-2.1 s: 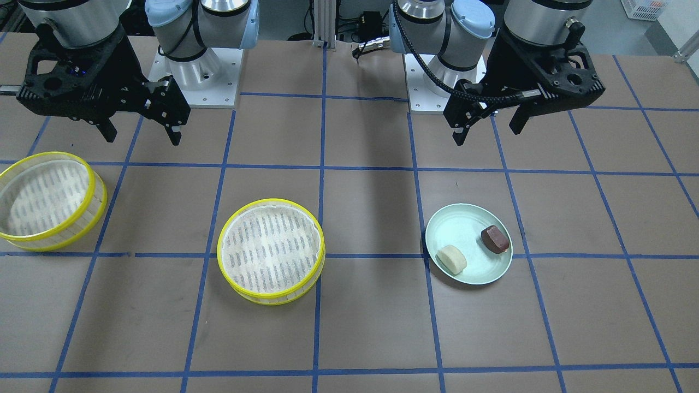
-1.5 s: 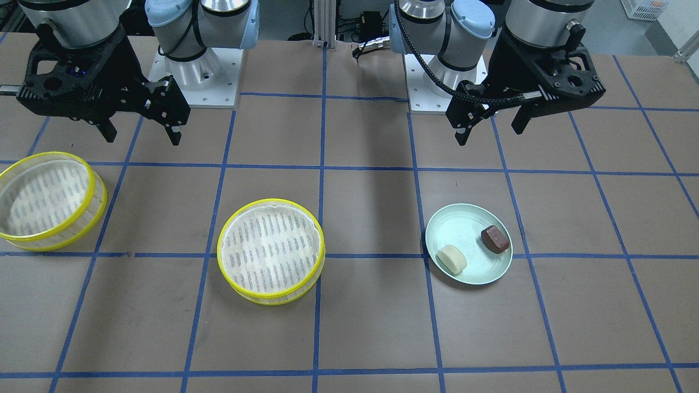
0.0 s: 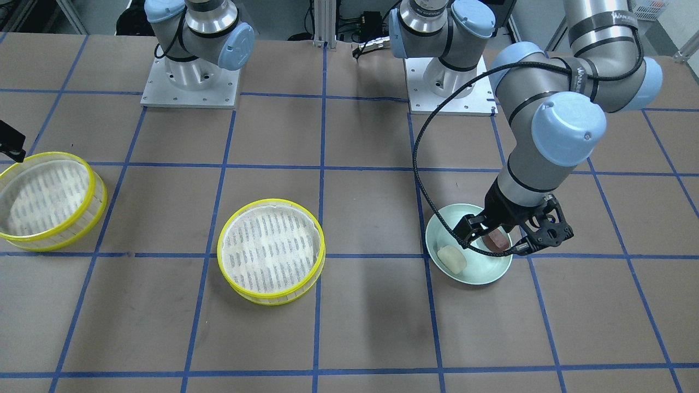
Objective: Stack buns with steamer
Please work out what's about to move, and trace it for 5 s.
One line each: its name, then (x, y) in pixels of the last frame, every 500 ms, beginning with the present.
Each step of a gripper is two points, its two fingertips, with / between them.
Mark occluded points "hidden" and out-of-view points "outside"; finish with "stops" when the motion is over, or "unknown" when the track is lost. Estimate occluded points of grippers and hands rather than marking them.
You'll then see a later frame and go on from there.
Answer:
yellow-rimmed steamer tray: (48, 201) (48, 201) (48, 201) (48, 201) (47, 204) (43, 212) (35, 207) (46, 200) (56, 193) (81, 197) (118, 210)
robot's left gripper: (499, 231)/(461, 245) (487, 253)/(452, 268) (473, 259)/(441, 275) (465, 254)/(438, 269) (455, 261)/(447, 265) (465, 261)/(461, 262) (429, 248)/(427, 249) (347, 238)/(344, 239) (303, 247)/(300, 248) (292, 252)/(285, 253) (307, 241)/(273, 250)
robot's right gripper: (21, 158)/outside outside (9, 190)/outside (6, 206)/outside (1, 214)/outside outside outside outside outside (13, 193)/(7, 193) (53, 204)/(48, 204)

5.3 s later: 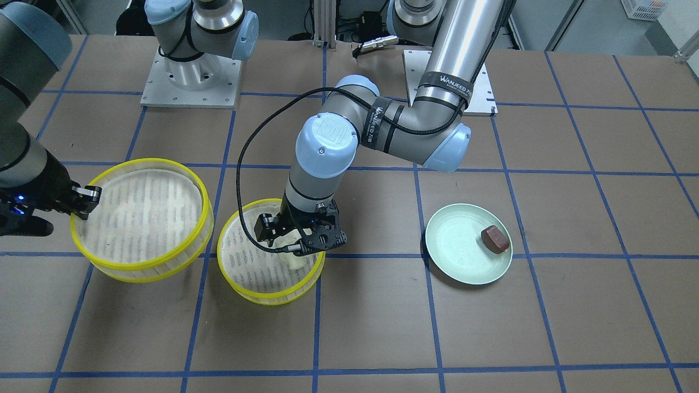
yellow-rimmed steamer tray: (143, 219) (188, 229) (231, 238) (256, 242) (262, 240) (267, 239) (271, 238) (271, 240) (271, 238) (272, 234) (273, 231)
brown bun: (495, 238) (495, 238) (495, 238) (495, 238) (495, 238) (495, 238) (495, 239) (496, 241) (489, 245) (480, 251) (466, 254)
robot's left gripper: (310, 234)/(269, 243) (357, 242)/(314, 249) (469, 239)/(427, 246) (515, 228)/(472, 237) (528, 222)/(487, 233) (530, 230)/(495, 242) (517, 241)/(484, 254) (501, 233)/(471, 246) (492, 240)/(479, 245) (493, 247)/(489, 249) (457, 249)/(453, 250)
robot's right gripper: (87, 214)/(82, 214) (134, 223)/(129, 223) (184, 227)/(179, 227) (210, 240)/(206, 239) (217, 240)/(213, 239) (217, 236)/(212, 236) (218, 234)/(214, 234) (217, 239)/(212, 238) (220, 233)/(216, 233) stops

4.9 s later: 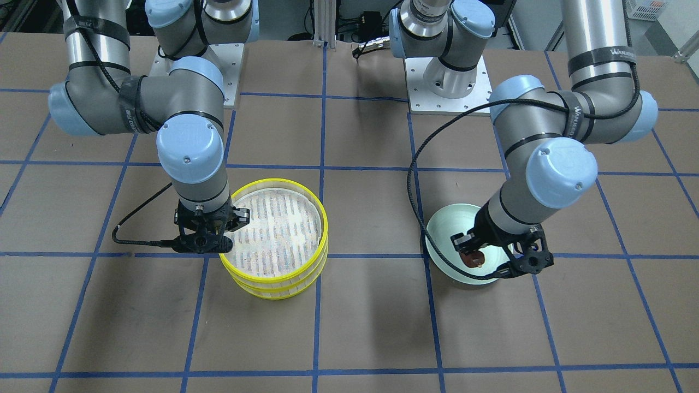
brown bun: (472, 255) (433, 244) (394, 232) (355, 221) (327, 215) (306, 213) (294, 212) (298, 213) stops
robot's left gripper: (467, 250)/(462, 252) (412, 236)/(408, 237) (389, 227)/(385, 228) (348, 216)/(345, 217) (314, 207)/(310, 208) (300, 210)/(284, 213) (309, 205)/(268, 211) (310, 204)/(267, 211) (311, 205)/(268, 212) (312, 205)/(269, 212) (327, 208)/(283, 215)
robot's right gripper: (221, 232)/(217, 232) (224, 231)/(211, 231) (220, 202)/(172, 200) (204, 142)/(142, 139) (179, 135)/(117, 129) (169, 131)/(107, 124) (172, 131)/(112, 123) (175, 129)/(115, 121) stops

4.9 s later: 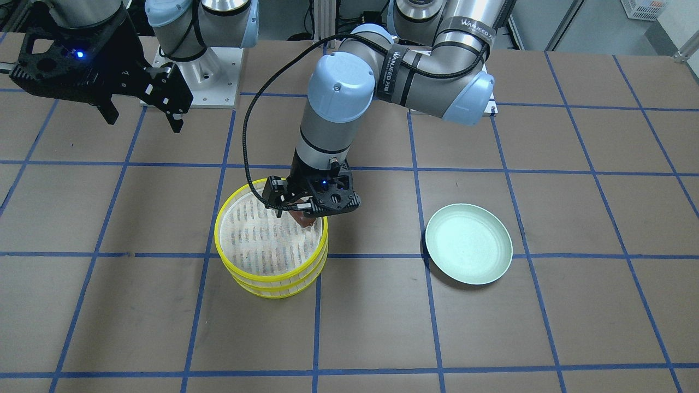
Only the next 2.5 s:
robot's left gripper: (321, 207)/(278, 214) (383, 206)/(336, 210) (463, 184)/(414, 186) (482, 162)/(432, 165) (480, 155)/(430, 158) (479, 154)/(430, 157)

